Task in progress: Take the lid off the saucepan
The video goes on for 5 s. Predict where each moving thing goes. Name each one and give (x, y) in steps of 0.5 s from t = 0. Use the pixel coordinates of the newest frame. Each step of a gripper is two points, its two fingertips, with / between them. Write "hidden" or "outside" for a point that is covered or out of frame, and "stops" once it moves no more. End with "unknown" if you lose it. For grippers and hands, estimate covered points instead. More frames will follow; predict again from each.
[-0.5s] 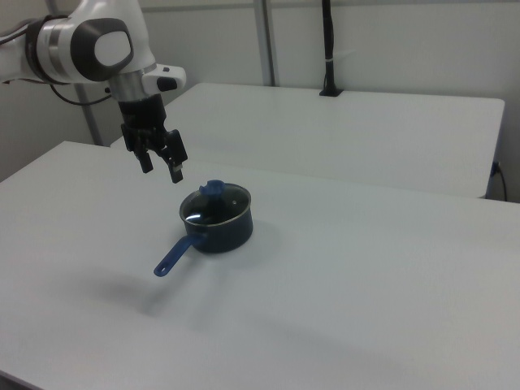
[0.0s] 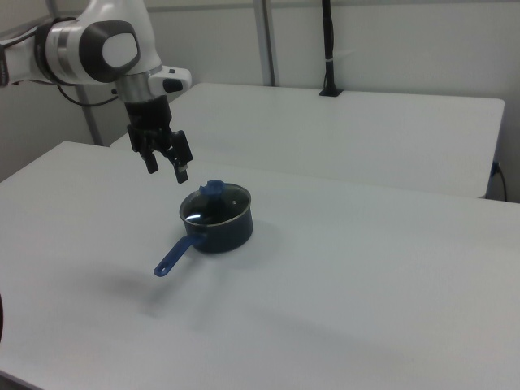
glass lid with blue knob: (215, 203) (215, 203) (215, 203) (215, 203) (215, 203) (215, 203) (218, 201) (227, 194) (242, 195) (280, 239) (277, 266)
gripper: (183, 181)/(156, 172) (192, 183)/(165, 173) (208, 183)/(182, 174) (219, 188)/(192, 179) (228, 190)/(203, 182) (228, 196)/(205, 188) (226, 194)/(209, 188) (228, 185)/(211, 179) (259, 184)/(240, 179) (302, 233)/(280, 227) (292, 265)/(270, 259)

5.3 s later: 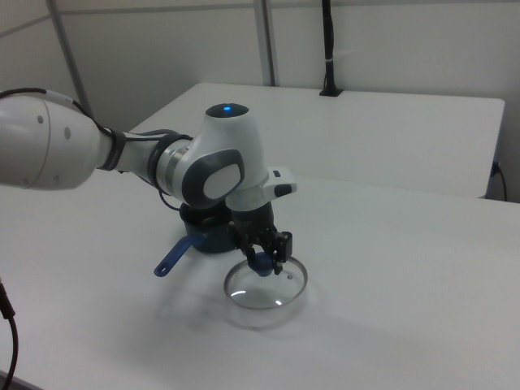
glass lid with blue knob: (266, 281) (231, 289) (221, 292) (212, 294) (212, 298) (218, 303) stops
gripper: (279, 272)/(256, 265) (244, 279)/(221, 273) (224, 281)/(201, 277) (219, 281)/(196, 277) (229, 290)/(205, 286) (234, 292)/(203, 286) (242, 256)/(203, 248) (240, 203)/(201, 195) (194, 180)/(160, 170) (184, 172)/(150, 163) (186, 172)/(152, 162)

